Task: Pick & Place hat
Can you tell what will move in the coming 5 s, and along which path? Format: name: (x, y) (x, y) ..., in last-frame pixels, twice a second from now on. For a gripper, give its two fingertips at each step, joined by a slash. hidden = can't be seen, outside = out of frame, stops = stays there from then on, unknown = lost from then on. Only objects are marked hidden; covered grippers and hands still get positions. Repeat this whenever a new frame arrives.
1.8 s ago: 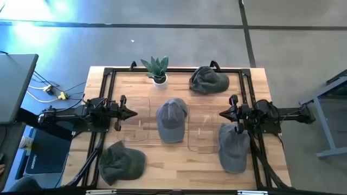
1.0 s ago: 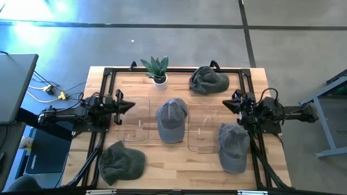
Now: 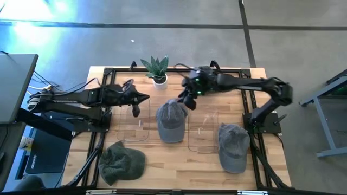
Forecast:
gray baseball cap: (172, 120) (172, 120) (171, 123) (171, 128) (172, 120) (173, 114) (172, 116) (170, 120) (164, 124) (160, 123) (171, 118)
robot's left gripper: (150, 97)/(150, 97) (144, 104)/(145, 107) (145, 103)/(148, 109) (150, 100)/(153, 107) (163, 98)/(164, 106) (169, 99)/(169, 108) (171, 107)/(170, 116) (167, 118)/(164, 123) (164, 121)/(164, 121) (164, 116)/(164, 116) (160, 117)/(160, 117)
robot's right gripper: (177, 103)/(178, 98) (174, 110)/(175, 101) (175, 114)/(174, 107) (174, 114)/(174, 114) (170, 108)/(170, 107) (172, 110)/(172, 110) (173, 111)/(173, 111) (176, 110)/(176, 110) (178, 115)/(178, 115) (179, 120)/(172, 113) (191, 124)/(185, 121)

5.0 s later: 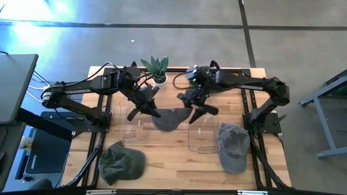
gray baseball cap: (171, 118) (173, 119) (181, 124) (180, 122) (180, 121) (177, 120) (182, 121) (184, 122) (191, 123) (200, 123) (204, 122)
robot's left gripper: (160, 117)/(160, 117) (163, 114)/(162, 115) (167, 128)/(159, 132) (163, 123)/(159, 126) (168, 120)/(166, 122) (170, 117)/(170, 117) (171, 116)/(171, 116) (174, 115)/(174, 115) (185, 121)/(185, 121) (199, 121)/(199, 121) (206, 121)/(206, 121)
robot's right gripper: (191, 124)/(185, 121) (188, 122)/(188, 122) (191, 118)/(191, 118) (198, 118)/(198, 118) (196, 118)/(196, 118) (195, 118)/(188, 113) (206, 123)/(196, 121) (199, 123)/(196, 122) (207, 126)/(207, 126) (216, 128)/(216, 128) (220, 126)/(220, 126)

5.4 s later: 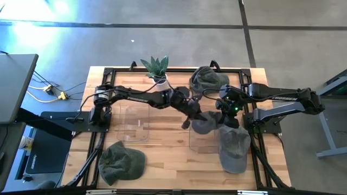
robot's left gripper: (207, 120)/(207, 120) (205, 116)/(203, 121) (202, 116)/(200, 120) (201, 119)/(201, 119) (201, 120)/(200, 120) (202, 116)/(201, 117) (197, 108)/(193, 112) (197, 104)/(194, 109) (202, 109)/(199, 115) (202, 111)/(198, 115) (204, 109)/(201, 114)
robot's right gripper: (219, 123)/(219, 123) (218, 121)/(217, 119) (215, 125)/(213, 120) (217, 126)/(214, 123) (212, 122)/(209, 116) (210, 123)/(210, 122) (208, 116)/(208, 115) (208, 112)/(207, 110) (216, 119)/(213, 113) (219, 123)/(216, 121) (218, 122)/(216, 121)

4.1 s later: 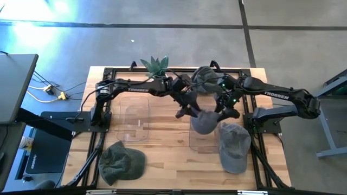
gray baseball cap: (205, 121) (205, 123) (206, 124) (206, 125) (206, 124) (206, 124) (205, 126) (207, 128) (209, 131) (208, 132) (206, 130)
robot's left gripper: (201, 111)/(198, 117) (203, 107)/(199, 112) (203, 112)/(199, 117) (200, 110)/(196, 114) (198, 94)/(195, 98) (197, 102)/(195, 106) (198, 114)/(195, 117) (201, 110)/(198, 113) (205, 109)/(201, 114) (208, 117)/(201, 125) (203, 117)/(198, 122)
robot's right gripper: (217, 121)/(214, 116) (219, 123)/(216, 121) (218, 122)/(215, 121) (213, 118)/(212, 115) (205, 110)/(205, 110) (209, 111)/(209, 108) (213, 126)/(212, 123) (210, 126)/(209, 125) (212, 128)/(212, 128) (214, 129)/(214, 128) (213, 124)/(212, 124)

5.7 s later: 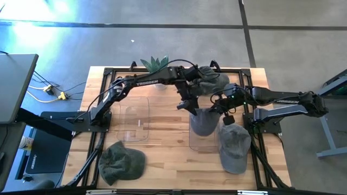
robot's left gripper: (198, 112)/(196, 116) (197, 109)/(195, 113) (186, 103)/(186, 108) (182, 102)/(182, 107) (182, 101)/(183, 105) (182, 100)/(183, 105) (184, 100)/(185, 105) (187, 103)/(186, 107) (189, 103)/(188, 108) (197, 108)/(194, 112) (204, 97)/(202, 102)
robot's right gripper: (209, 111)/(208, 111) (208, 109)/(207, 105) (222, 115)/(224, 110) (216, 110)/(216, 109) (225, 107)/(225, 107) (224, 113)/(224, 113) (215, 105)/(215, 105) (212, 109)/(212, 106) (205, 113)/(203, 106) (210, 116)/(210, 116) (210, 112)/(209, 111)

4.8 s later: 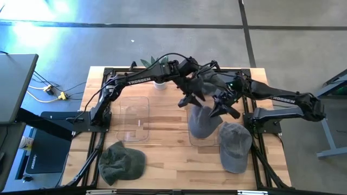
gray baseball cap: (203, 121) (204, 121) (204, 125) (206, 129) (207, 130) (205, 128) (203, 125) (202, 121) stops
robot's left gripper: (205, 102)/(202, 107) (202, 96)/(201, 102) (205, 98)/(203, 104) (208, 113)/(200, 124) (207, 117)/(199, 127) (200, 123)/(196, 127) (193, 122)/(193, 123) (193, 108)/(193, 109) (191, 101)/(190, 103) (180, 92)/(181, 95) (163, 116)/(164, 121)
robot's right gripper: (210, 116)/(209, 115) (212, 110)/(212, 104) (209, 124)/(208, 123) (212, 131)/(212, 131) (217, 134)/(217, 134) (215, 130)/(214, 130) (210, 117)/(210, 116) (207, 109)/(207, 109) (211, 104)/(211, 97) (216, 100)/(219, 96) (209, 105)/(209, 99)

